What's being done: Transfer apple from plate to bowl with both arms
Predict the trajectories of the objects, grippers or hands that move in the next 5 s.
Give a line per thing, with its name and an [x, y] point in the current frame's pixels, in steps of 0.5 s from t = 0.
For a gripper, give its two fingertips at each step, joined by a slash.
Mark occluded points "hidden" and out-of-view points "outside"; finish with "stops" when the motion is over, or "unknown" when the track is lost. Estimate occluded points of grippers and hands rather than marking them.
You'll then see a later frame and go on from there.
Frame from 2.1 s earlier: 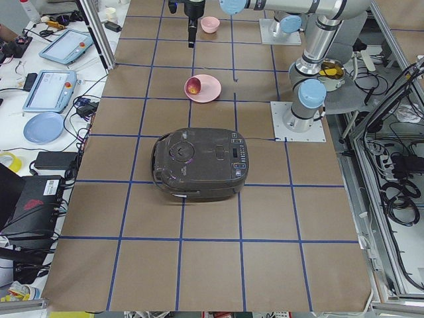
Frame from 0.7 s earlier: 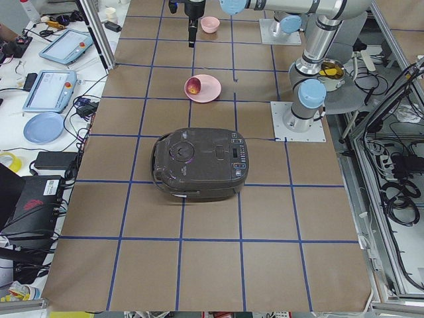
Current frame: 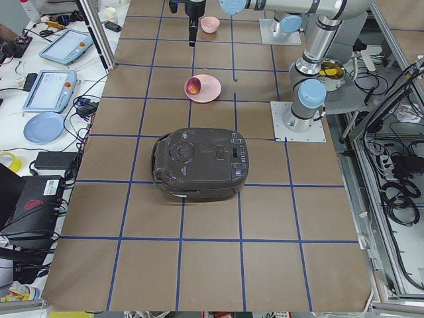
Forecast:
robot's left gripper: [192, 47]/[192, 33] [192, 47]/[193, 33] [191, 48]/[192, 34] [190, 55]/[191, 41] [189, 78]/[190, 65] [194, 86]/[195, 73] [193, 89]/[194, 77] [194, 91]/[195, 79] [194, 92]/[195, 80] [193, 91]/[194, 81] [191, 86]/[192, 76]
robot's right gripper: outside outside outside outside outside [202, 16]/[199, 9] [208, 25]/[204, 18] [209, 27]/[207, 24] [206, 23]/[206, 23] [205, 33]/[205, 33] [210, 44]/[210, 43]

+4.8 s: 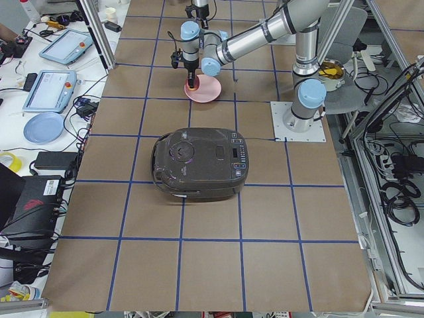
red apple: [193, 83] [192, 78] [193, 72] [197, 62] [204, 48] [209, 42] [210, 43] [210, 43] [211, 45] stops
robot's left gripper: [192, 88]/[193, 79] [191, 83]/[191, 73] [192, 79]/[193, 69] [197, 66]/[197, 57] [206, 51]/[205, 41] [210, 47]/[208, 38] [211, 47]/[209, 38] [212, 48]/[210, 39] [212, 49]/[210, 39] [212, 47]/[210, 35] [207, 42]/[207, 30]
robot's right gripper: [207, 40]/[207, 39] [211, 46]/[211, 45] [210, 46]/[208, 43] [203, 25]/[202, 19] outside outside outside outside outside outside outside

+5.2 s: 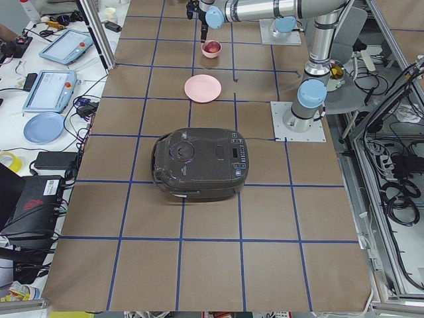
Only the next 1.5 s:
robot's left gripper: [203, 43]/[204, 31] [198, 48]/[200, 35] [196, 53]/[198, 40] [195, 53]/[197, 40]

